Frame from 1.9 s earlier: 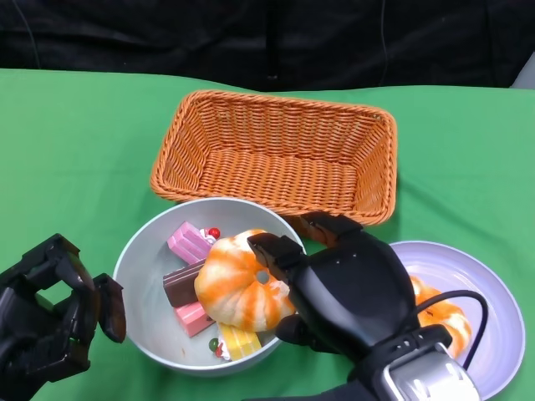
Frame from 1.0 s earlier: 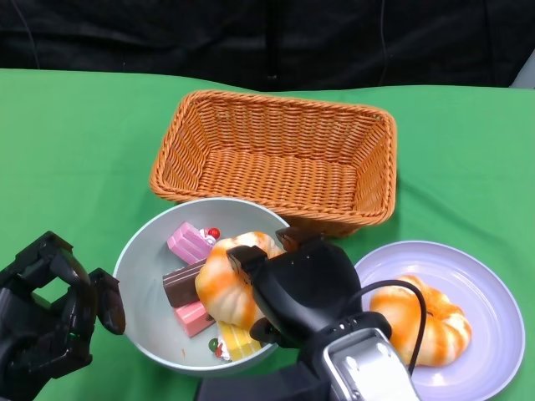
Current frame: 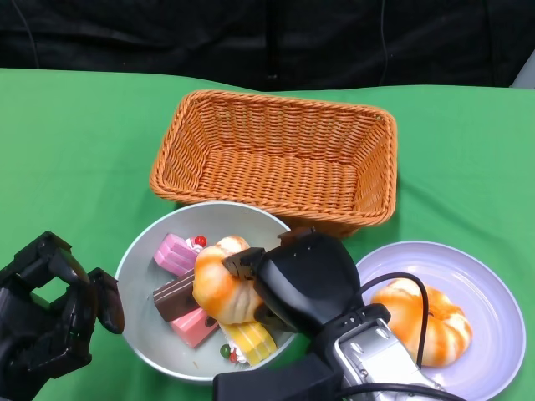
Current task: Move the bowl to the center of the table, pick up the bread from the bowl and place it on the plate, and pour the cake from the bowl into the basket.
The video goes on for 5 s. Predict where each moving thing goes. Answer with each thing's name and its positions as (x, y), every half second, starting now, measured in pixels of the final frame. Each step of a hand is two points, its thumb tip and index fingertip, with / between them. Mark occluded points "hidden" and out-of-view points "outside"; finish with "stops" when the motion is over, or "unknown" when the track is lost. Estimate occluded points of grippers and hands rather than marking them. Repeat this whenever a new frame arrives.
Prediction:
pale blue bowl: (212, 292) (224, 294) (237, 299) (253, 302) (267, 302) stops
orange ring-shaped bread: (235, 280) (244, 279) (252, 281) (257, 283) (264, 280) (282, 261) (300, 242) (305, 294) (307, 316) (307, 319) (306, 321)
purple cake slice: (182, 256) (197, 257) (211, 261) (229, 262) (244, 260) stops
chocolate cake slice: (183, 295) (196, 295) (211, 301) (229, 302) (242, 297) stops
pink cake slice: (200, 322) (212, 322) (229, 327) (244, 329) (252, 327) stops
yellow cake slice: (248, 339) (260, 340) (276, 344) (287, 347) (293, 348) stops
right robot hand: (256, 313)/(224, 262) (265, 311)/(233, 261) (276, 313)/(240, 268) (289, 308)/(255, 271) (306, 294)/(279, 267) (333, 272)/(315, 250) (360, 250)/(352, 234) (407, 245)/(399, 237) (407, 267)/(390, 247) (375, 307)/(345, 262) (342, 347)/(300, 276)

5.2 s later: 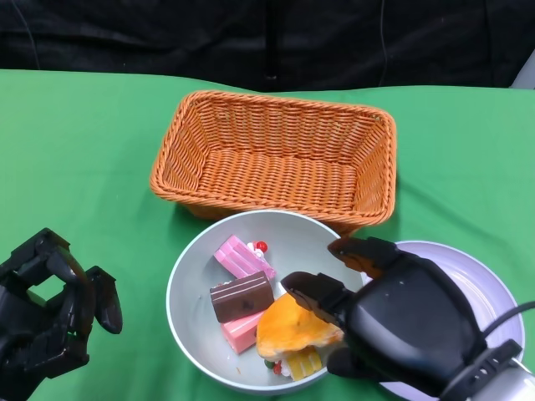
orange ring-shaped bread: (306, 322) (305, 322) (305, 323) (306, 317) (307, 313) (307, 312) (304, 312) (309, 311) (315, 312) (313, 306) (313, 285)
right robot hand: (329, 363)/(283, 282) (314, 352)/(274, 283) (318, 353)/(278, 289) (330, 360)/(287, 297) (329, 355)/(289, 296) (319, 341)/(286, 291) (314, 338)/(285, 302) (320, 326)/(297, 308) (325, 324)/(306, 313) (328, 312)/(307, 302) (341, 293)/(319, 283)

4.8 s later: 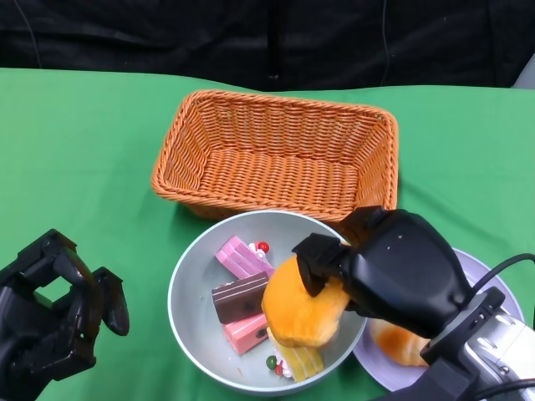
orange ring-shaped bread: (311, 296) (316, 268) (433, 243) (475, 255) (454, 264) (429, 271) (446, 278) (460, 283) (460, 286) (452, 285) (448, 285)
right robot hand: (333, 302)/(313, 293) (353, 279)/(328, 268) (472, 266)/(447, 241) (514, 272)/(491, 250) (491, 281)/(468, 260) (463, 288)/(441, 267) (477, 294)/(457, 272) (489, 297)/(471, 276) (487, 298)/(469, 277) (477, 283)/(453, 245) (465, 282)/(440, 218)

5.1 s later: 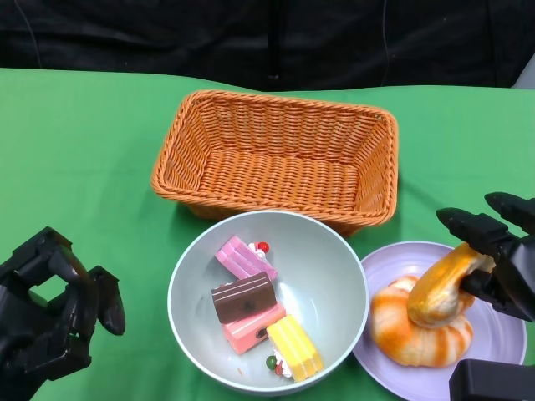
orange ring-shaped bread: (447, 285) (446, 286) (446, 286) (443, 283) (440, 283) (438, 282) (435, 277) (433, 270) (431, 265) (433, 268) (438, 270)
right robot hand: (462, 283)/(438, 214) (456, 283)/(434, 213) (458, 281)/(437, 211) (453, 277)/(434, 204) (448, 276)/(429, 208) (443, 275)/(423, 212) (439, 268)/(419, 209) (436, 259)/(415, 204) (434, 254)/(412, 200) (437, 260)/(414, 205) (447, 259)/(420, 215)

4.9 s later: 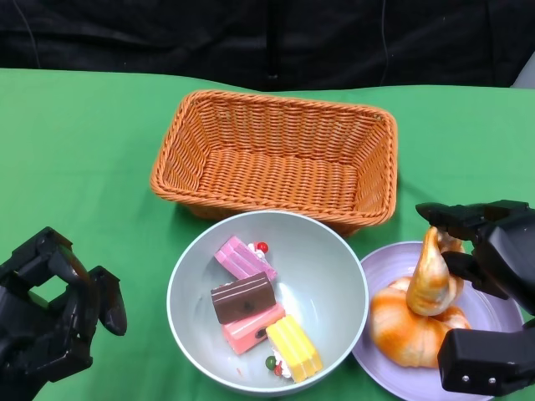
orange ring-shaped bread: (436, 270) (447, 270) (472, 236) (495, 261) (476, 287) (456, 314) (459, 337) (466, 342) stops
orange striped croissant: (420, 322) (420, 322) (423, 322) (423, 322) (417, 333) (411, 344) (407, 351) stops
right robot hand: (442, 260)/(417, 208) (464, 257)/(434, 243) (495, 241)/(462, 226) (518, 263)/(490, 254) (482, 282)/(451, 254) (446, 300)/(413, 253) (417, 323)/(381, 244) (416, 326)/(379, 234) (434, 258)/(400, 237) (447, 264)/(430, 232) (458, 292)/(460, 225)

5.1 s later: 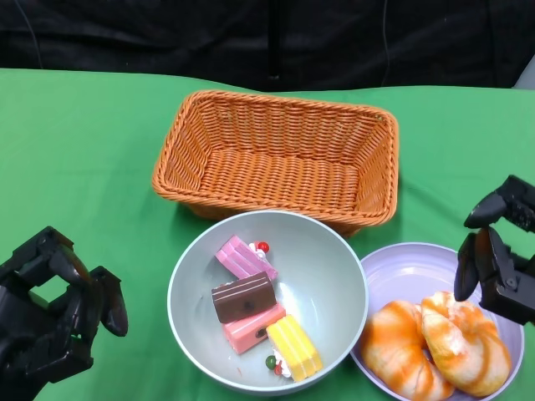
left robot hand: (89, 286)/(89, 281) (92, 291)/(93, 286) (119, 299)/(121, 296) (140, 306)/(157, 303) (141, 326)/(181, 314) (129, 358)/(197, 329) (144, 371)/(207, 345) (154, 368)/(213, 345) (162, 362)/(217, 343) (169, 354)/(219, 338) (173, 348)/(217, 334)
right robot hand: (460, 297)/(466, 224) (481, 280)/(473, 267) (479, 283)/(473, 267) (470, 292)/(465, 279) (465, 294)/(460, 282) (463, 293)/(460, 280) (464, 288)/(462, 274) stops

